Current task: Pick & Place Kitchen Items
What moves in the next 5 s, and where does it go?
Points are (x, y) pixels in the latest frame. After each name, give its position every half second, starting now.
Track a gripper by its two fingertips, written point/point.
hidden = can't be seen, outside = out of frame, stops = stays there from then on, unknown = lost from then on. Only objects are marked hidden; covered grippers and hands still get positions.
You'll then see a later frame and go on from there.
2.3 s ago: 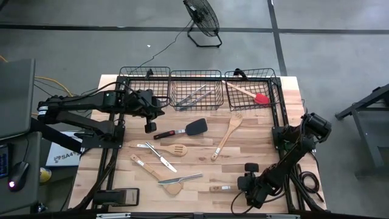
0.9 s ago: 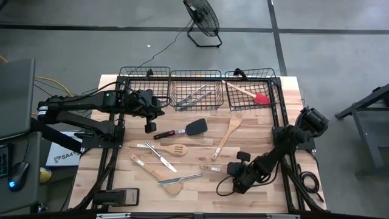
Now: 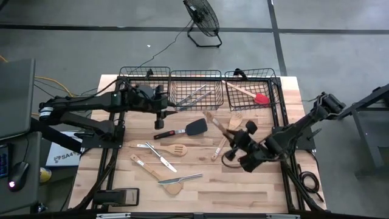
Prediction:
wooden spatula: (222, 130) (205, 114) (190, 107) (186, 107) (185, 108) (185, 108) (185, 108) (185, 106) (184, 105) (183, 99) (169, 86)
robot's left gripper: (178, 105)/(178, 110) (180, 98)/(178, 105) (184, 96)/(182, 103) (184, 99)/(181, 106) (184, 99)/(181, 106) (185, 100)/(182, 108) (185, 96)/(182, 107) (184, 99)/(183, 103) (185, 98)/(184, 101) (179, 87)/(179, 90) (160, 67)/(161, 69)
robot's right gripper: (224, 132)/(226, 130) (208, 117)/(210, 114) (192, 112)/(193, 109) (188, 111)/(189, 109) (187, 112)/(189, 109) (187, 112)/(188, 109) (187, 112)/(188, 110) (187, 113)/(188, 111) (186, 116)/(189, 110) (191, 116)/(196, 109) (198, 117)/(203, 111)

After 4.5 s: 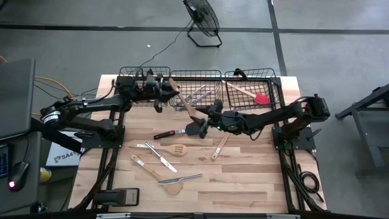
wooden spatula: (183, 99) (169, 86) (156, 73) (145, 68) (142, 73) (141, 73) (140, 74) (140, 73) (140, 75) (141, 78) (142, 79)
robot's left gripper: (179, 87)/(179, 90) (160, 67)/(161, 69) (145, 59)/(147, 61) (137, 60)/(139, 60) (132, 61)/(136, 62) (134, 64)/(138, 66) (139, 65)/(142, 68) (139, 64)/(142, 66) (140, 65)/(143, 68) (143, 68)/(148, 73) (141, 69)/(149, 77)
robot's right gripper: (191, 116)/(196, 109) (198, 117)/(203, 111) (200, 117)/(204, 112) (200, 117)/(205, 112) (201, 117)/(205, 112) (201, 115)/(206, 110) (201, 114)/(206, 109) (199, 118)/(204, 113) stops

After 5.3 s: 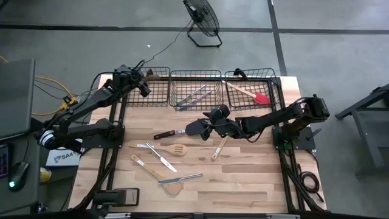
wooden spatula: (143, 81) (150, 89) (149, 93) stops
black spatula with red-trimmed handle: (184, 130) (184, 130) (184, 130) (184, 130) (184, 130) (184, 130) (184, 130) (184, 131) (185, 131) (187, 132) (193, 131)
robot's left gripper: (140, 70)/(148, 78) (140, 69)/(149, 76) (150, 75)/(156, 83) (155, 83)/(159, 92) (164, 97)/(165, 107) (167, 114)/(167, 126) (167, 126)/(167, 136) (162, 128)/(163, 138) (162, 133)/(162, 137) (163, 133)/(163, 136) (173, 130)/(173, 134)
robot's right gripper: (199, 118)/(203, 113) (199, 118)/(203, 113) (199, 119)/(203, 114) (198, 122)/(202, 117) (198, 122)/(202, 117) (198, 123)/(202, 117) (198, 126)/(202, 120) (198, 126)/(202, 120) (198, 126)/(202, 120) (199, 128)/(203, 122) (201, 134)/(204, 127)

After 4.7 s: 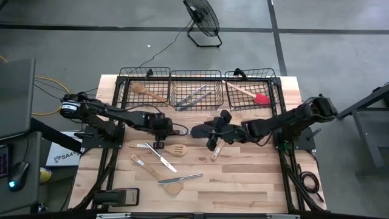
black spatula with red-trimmed handle: (187, 132) (197, 130) (207, 119) (214, 109) (217, 105) (217, 103) (216, 108) (220, 114) (223, 116) stops
robot's left gripper: (167, 131)/(167, 135) (177, 128)/(177, 132) (185, 117)/(185, 121) (194, 112)/(195, 116) (197, 105)/(198, 109) (197, 107)/(198, 111) (192, 108)/(193, 112) (193, 109)/(193, 113) stops
robot's right gripper: (201, 130)/(204, 123) (203, 141)/(205, 134) (214, 151)/(216, 144) (213, 141)/(216, 136) (214, 121)/(219, 119) (204, 121)/(209, 118) (202, 132)/(207, 124) (203, 124)/(206, 115) (204, 123)/(205, 114) (202, 121)/(204, 109) (202, 117)/(203, 110)

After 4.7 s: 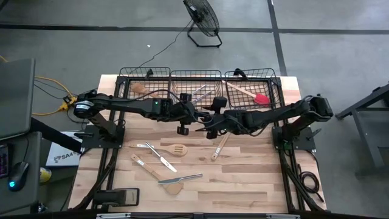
black spatula with red-trimmed handle: (223, 117) (223, 117) (223, 117) (233, 107) (242, 98) (252, 88) (251, 87) (251, 86) (250, 88) (250, 91) (251, 92)
robot's left gripper: (196, 110)/(195, 114) (195, 111)/(195, 115) (195, 110)/(195, 116) (190, 103)/(189, 114) (182, 95)/(183, 103) (175, 95)/(176, 100) (176, 105)/(176, 108) stops
robot's right gripper: (201, 118)/(204, 108) (202, 116)/(203, 112) (202, 117)/(203, 113) (212, 115)/(214, 111) (235, 96)/(238, 92) (240, 82)/(243, 79) (239, 80)/(242, 77) (238, 82)/(240, 79) (238, 82)/(241, 79) (238, 81)/(242, 76) (238, 77)/(242, 72)

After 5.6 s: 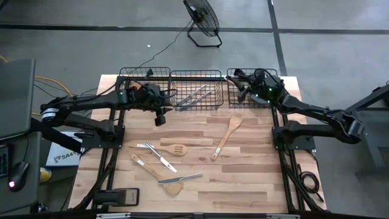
robot's left gripper: (172, 105)/(172, 108) (166, 106)/(166, 110) (159, 110)/(159, 114) (156, 114)/(156, 117) (153, 132)/(152, 135) (156, 149)/(154, 152) (158, 150)/(154, 154) (160, 152)/(154, 158) (160, 154)/(156, 158) (157, 156)/(157, 157) (157, 157)/(156, 158)
robot's right gripper: (232, 80)/(237, 76) (226, 100)/(229, 93) (224, 114)/(226, 107) (225, 123)/(227, 115) stops

